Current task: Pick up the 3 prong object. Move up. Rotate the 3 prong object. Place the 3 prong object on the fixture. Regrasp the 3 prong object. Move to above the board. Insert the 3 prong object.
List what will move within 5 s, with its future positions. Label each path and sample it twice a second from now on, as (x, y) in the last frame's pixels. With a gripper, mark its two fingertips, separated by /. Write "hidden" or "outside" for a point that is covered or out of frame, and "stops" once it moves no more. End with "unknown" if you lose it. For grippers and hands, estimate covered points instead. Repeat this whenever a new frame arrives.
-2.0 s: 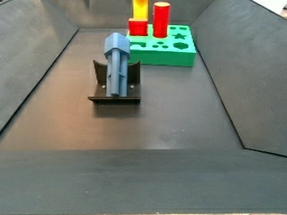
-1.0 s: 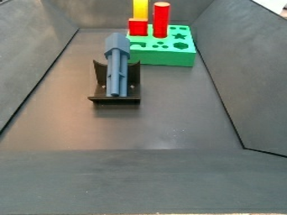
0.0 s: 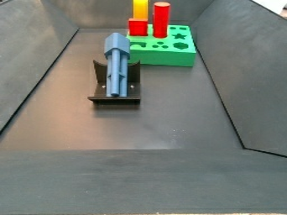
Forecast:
gripper: outside outside outside outside outside outside outside outside (107, 17)/(143, 15) (106, 42)/(139, 40) (105, 59)/(136, 57)

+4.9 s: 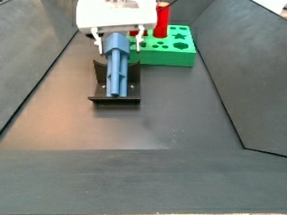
blue three-prong object: (117, 63) (117, 57) (117, 40) (118, 20) (119, 6) hidden hidden hidden hidden hidden hidden
gripper: (105, 57)/(137, 55) (112, 55)/(126, 55) (111, 36)/(126, 35) (112, 12)/(128, 11) outside outside outside outside outside outside outside

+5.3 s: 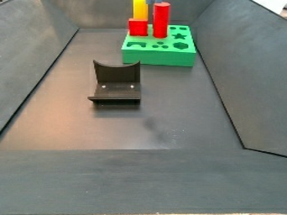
blue three-prong object: (153, 0) (153, 2) (154, 3) (155, 4) (156, 9) (157, 13) (158, 17) (160, 20) (161, 22) (162, 25) (160, 30)
gripper: outside outside outside outside outside outside (157, 1)/(164, 4) (159, 4)/(165, 8) (161, 7)/(168, 10) (162, 11)/(168, 15) (160, 19)/(166, 24)

